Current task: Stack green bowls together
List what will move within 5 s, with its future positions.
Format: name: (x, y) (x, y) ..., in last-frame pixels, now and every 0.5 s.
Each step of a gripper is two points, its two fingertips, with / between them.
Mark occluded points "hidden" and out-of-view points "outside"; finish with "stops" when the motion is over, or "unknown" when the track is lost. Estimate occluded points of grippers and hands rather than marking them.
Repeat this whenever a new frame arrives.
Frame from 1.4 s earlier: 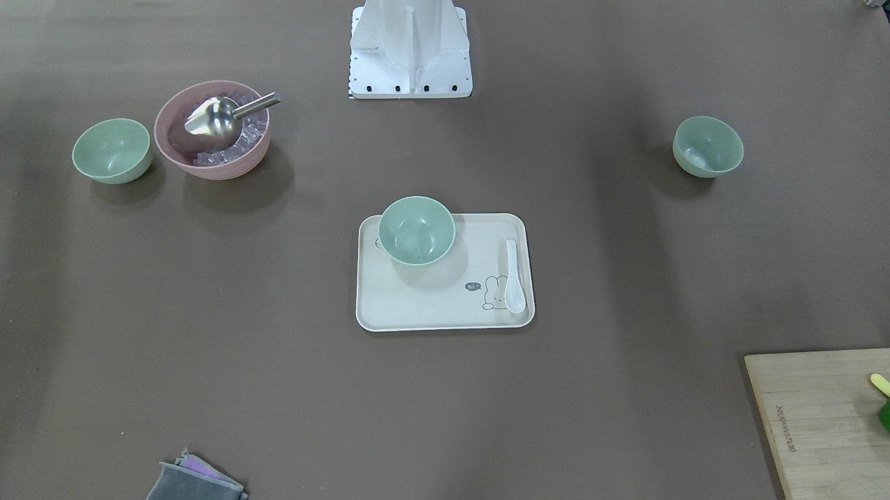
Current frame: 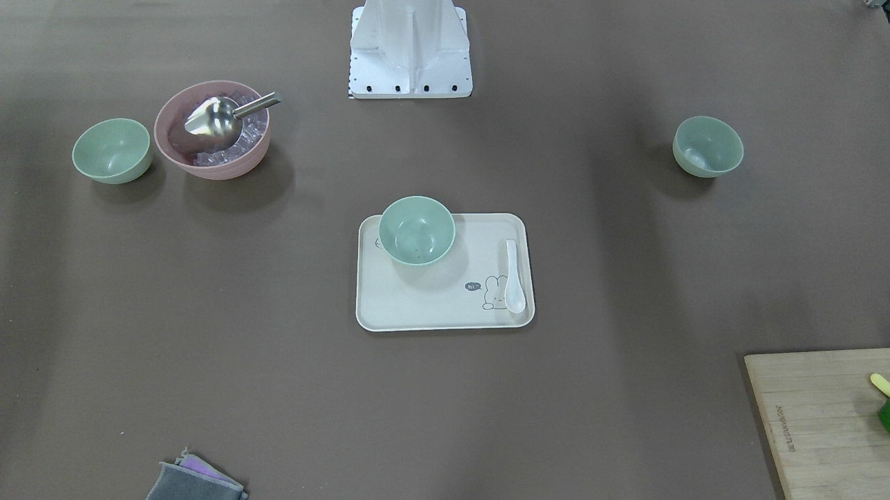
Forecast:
robot's left gripper: outside outside outside outside outside outside outside outside/(888, 184) (850, 197)/(803, 196) (807, 169)/(766, 166) (786, 155)/(747, 154)

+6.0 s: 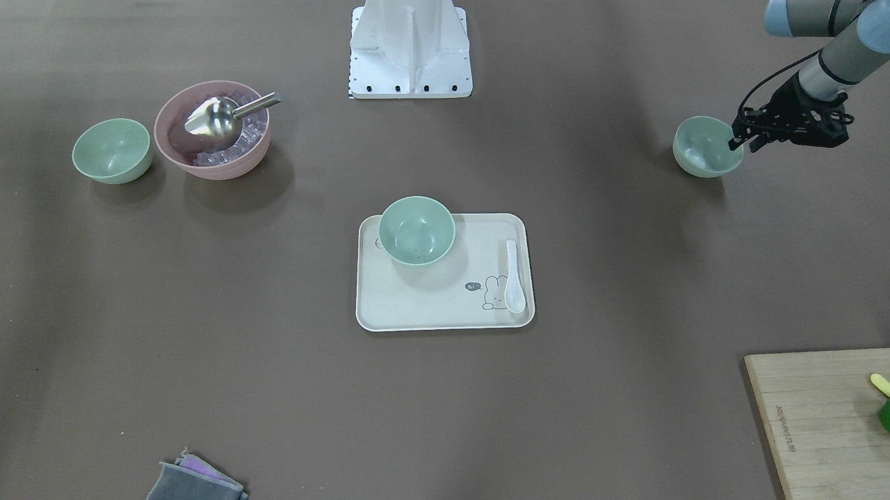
green bowl: (708, 147) (707, 147) (706, 147) (705, 145) (703, 136) (693, 137) (675, 146) (658, 154) stops
robot's left gripper: (750, 151)/(730, 148) (744, 149)/(726, 147) (739, 149)/(729, 148) (736, 149)/(731, 148) (730, 141)/(729, 141) (724, 144)/(723, 144) (705, 151)/(704, 151) (692, 153)/(690, 153) stops
robot's right gripper: outside outside outside outside outside outside (46, 171)/outside (96, 160)/(46, 162) (110, 154)/(62, 157) (107, 156)/(73, 157) (94, 157)/(89, 157)

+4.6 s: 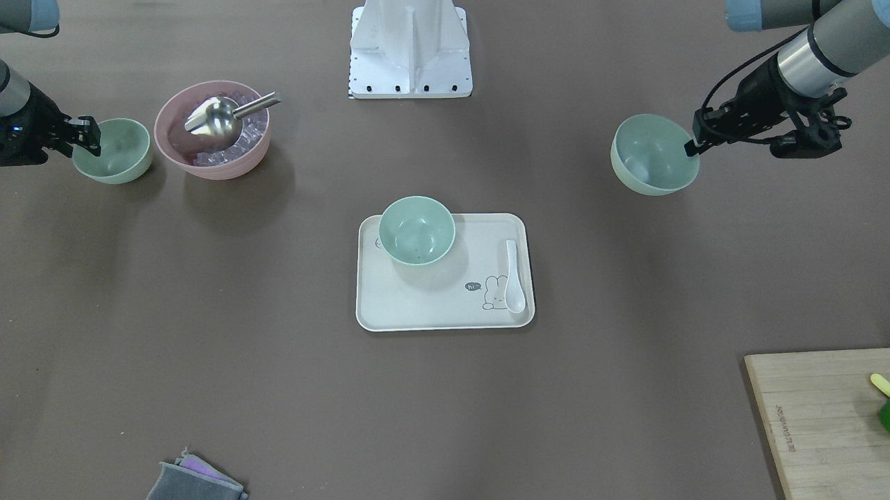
green bowl: (655, 154) (654, 154) (626, 157) (580, 161) (535, 167) (492, 184) (449, 201) (419, 213) (417, 216) stops
green bowl: (113, 151) (117, 150) (104, 152) (82, 156) (61, 160) stops
robot's left gripper: (690, 153)/(688, 153) (690, 153)/(688, 153) (689, 153)/(687, 153) (673, 160)/(672, 160) (564, 160)/(563, 160) (491, 181)/(490, 182) (463, 196)/(461, 196) (455, 205)/(453, 205) (452, 207)/(451, 208) stops
robot's right gripper: (106, 156)/(76, 158) (93, 157)/(89, 157) (89, 154)/(87, 154) (54, 148)/(52, 148) (32, 159)/(30, 159) stops

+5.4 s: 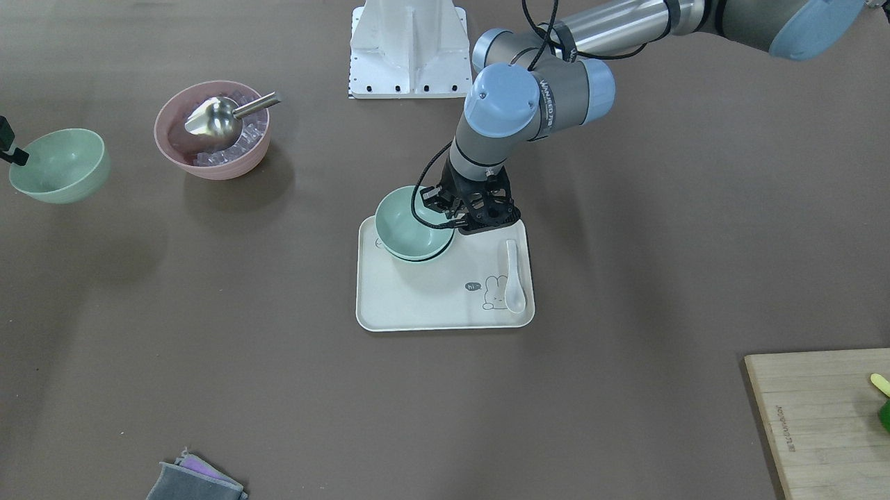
green bowl: (60, 165) (60, 165) (60, 165) (60, 165) (60, 165) (63, 161) (104, 154) (197, 144) (269, 151) (336, 163) (390, 178)
robot's left gripper: (450, 214)/(448, 214) (451, 215)/(449, 215) (452, 215)/(450, 216) (452, 216)/(450, 216) (451, 222)/(449, 223) (458, 217)/(434, 220) (511, 205)/(462, 210) (614, 207)/(562, 206) (692, 201)/(638, 198) (704, 199)/(650, 197) (705, 201)/(651, 199)
robot's right gripper: (30, 163)/(28, 163) (30, 163)/(28, 163) (31, 162)/(28, 162) (31, 162)/(28, 162) (30, 162)/(28, 162) (31, 161)/(28, 161) (45, 146)/(42, 146) (142, 138)/(139, 138) (262, 147)/(259, 147) (320, 166)/(317, 166) (350, 174)/(347, 174)

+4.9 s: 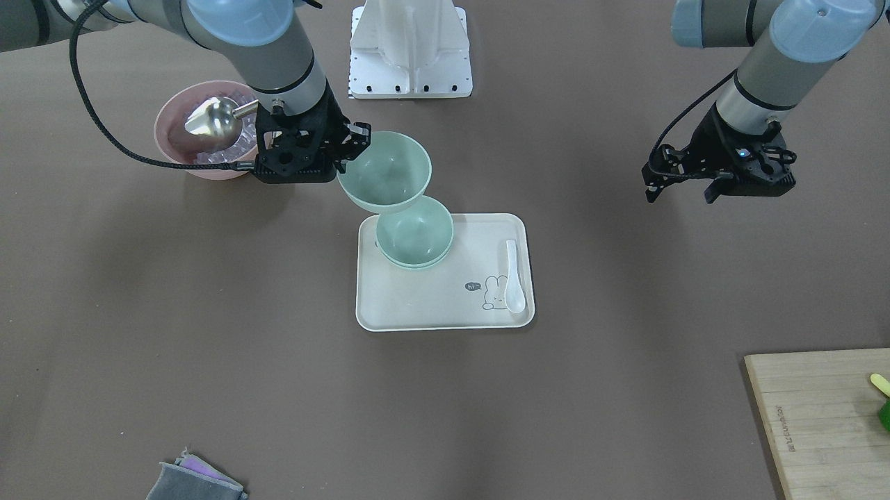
green bowl: (385, 172) (404, 193) (418, 209) (418, 213) (418, 216) (417, 219) (418, 223) stops
robot's right gripper: (343, 170)/(339, 170) (370, 196)/(367, 196) (378, 206)/(375, 206) (382, 213)/(379, 213) (381, 217)/(378, 217) (379, 220)/(376, 220) (380, 228)/(378, 228) stops

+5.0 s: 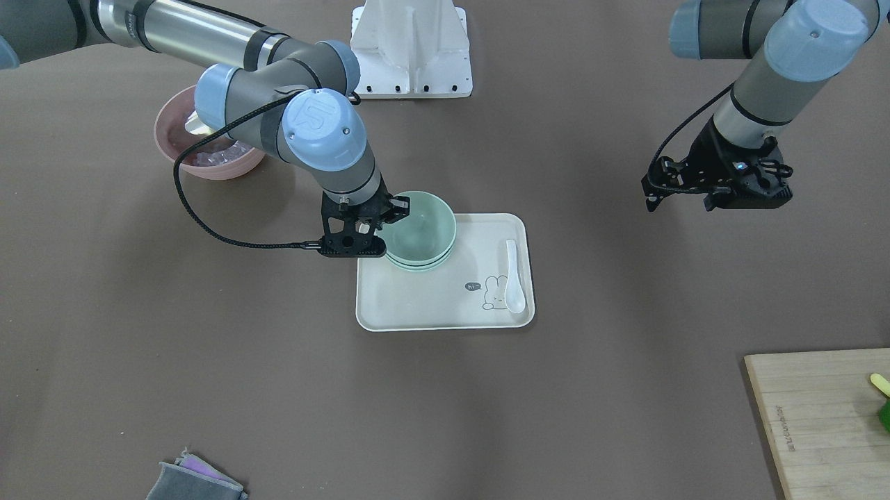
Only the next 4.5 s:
robot's left gripper: (704, 207)/(651, 207) (704, 208)/(651, 208) (704, 208)/(651, 208) (705, 208)/(651, 208) (714, 209)/(660, 209) (750, 209)/(696, 212) (808, 207)/(760, 211) outside/(862, 192) outside outside
robot's right gripper: (380, 228)/(378, 228) (381, 228)/(378, 228) (382, 229)/(378, 229) (399, 228)/(367, 229) (328, 237)/(270, 234) (127, 258)/(60, 259) outside outside outside outside

